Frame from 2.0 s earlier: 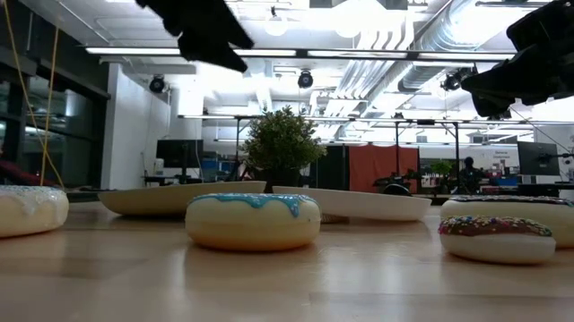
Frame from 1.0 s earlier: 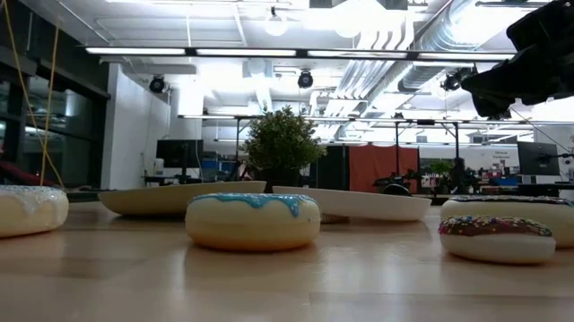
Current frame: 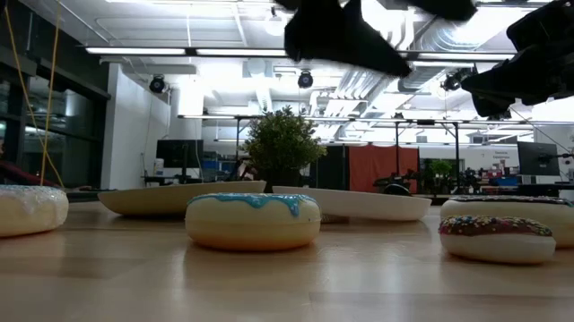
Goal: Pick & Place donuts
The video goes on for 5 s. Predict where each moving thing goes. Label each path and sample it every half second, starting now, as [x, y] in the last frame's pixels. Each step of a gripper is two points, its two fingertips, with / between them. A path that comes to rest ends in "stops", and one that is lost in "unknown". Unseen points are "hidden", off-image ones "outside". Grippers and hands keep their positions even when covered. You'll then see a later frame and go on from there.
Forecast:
small chocolate donut with sprinkles: [497, 240] [496, 239] [495, 239] [494, 239] [499, 239] [503, 240] [504, 240] [509, 240] [509, 239] [481, 174] [429, 105]
robot's left gripper: [407, 46]/outside [428, 128]/[514, 100] [453, 180]/[555, 182] [439, 185]/[523, 196] [467, 212]/[572, 240] [464, 216]/[566, 239] [462, 217]/[557, 238] [469, 220]/[541, 237] [471, 221]/[534, 235] [457, 166]/[508, 168] [420, 81]/[455, 61]

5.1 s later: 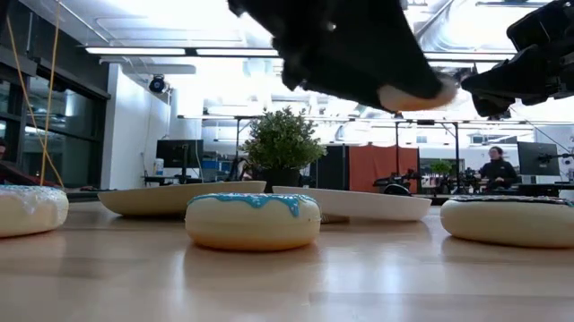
small chocolate donut with sprinkles: [417, 92] [311, 88] [247, 117] [223, 147] [199, 176] [195, 180] hidden hidden hidden hidden hidden
robot's left gripper: [400, 82]/[429, 64] [306, 85]/[314, 71] [242, 117]/[247, 108] [218, 153]/[227, 151] [199, 174]/[211, 172] [192, 183]/[205, 182] [195, 184]/[207, 183] [194, 181]/[211, 181] [204, 172]/[220, 171] [215, 162]/[230, 161] [223, 115]/[234, 107]

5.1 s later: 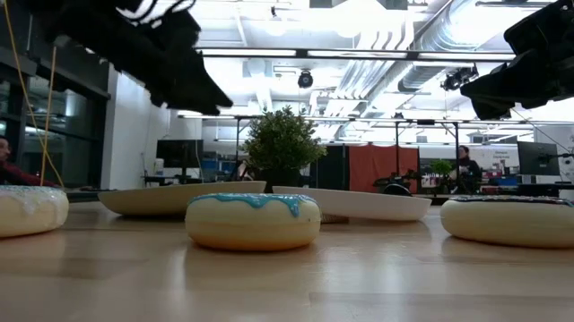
robot's left gripper: [222, 105]/[232, 96] [221, 74]/[220, 59] [193, 62]/[175, 43] [151, 71]/[117, 48] [83, 100]/[21, 75] [76, 116]/[18, 96] [37, 144]/outside [34, 166]/outside [42, 176]/outside [40, 186]/outside [44, 195]/[1, 198]

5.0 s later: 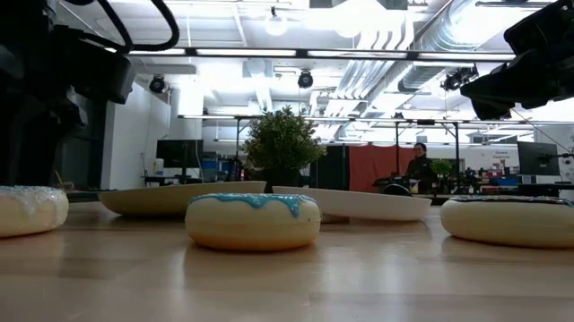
white frosted donut: [9, 211] [8, 210] [8, 211] [7, 209] [8, 210] [8, 209] [36, 134] [136, 53] [237, 72] [305, 133] [321, 165]
robot's left gripper: [44, 195]/[1, 198] [39, 200]/outside [39, 210]/outside [19, 225]/outside [16, 221]/outside [11, 218]/outside [33, 179]/[10, 171] [168, 55]/[152, 32] [278, 76]/[270, 66] [314, 135]/[313, 132] [323, 163]/[326, 162]

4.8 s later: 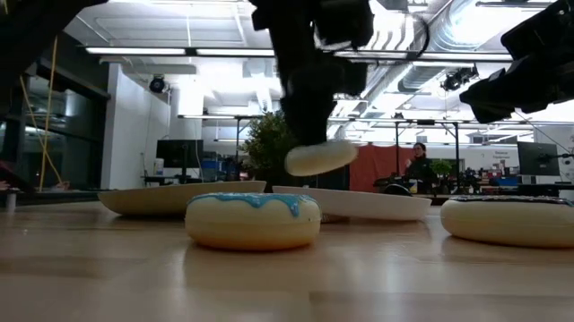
white frosted donut: [321, 158] [321, 174] [316, 179] [310, 185] [304, 192] stops
robot's left gripper: [322, 154]/[325, 153] [326, 167]/[329, 166] [314, 184]/[315, 184] [309, 182]/[312, 184] [308, 166]/[312, 167] [309, 131]/[315, 128] [312, 101]/[318, 94] [298, 83]/[298, 82] [290, 66]/[290, 66] [257, 54]/[257, 54] [208, 28]/[208, 28]

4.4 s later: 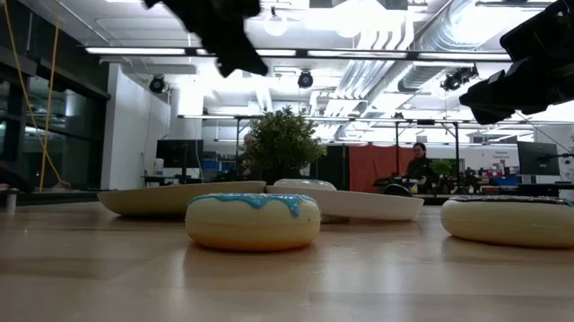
robot's left gripper: [266, 63]/[266, 63] [224, 31]/[224, 31] [165, 14]/[165, 14] [145, 15]/[145, 15] [138, 13]/[138, 13] [135, 37]/[135, 37] [131, 67]/[131, 67] [135, 74]/[135, 74] [136, 76]/[136, 76] stops

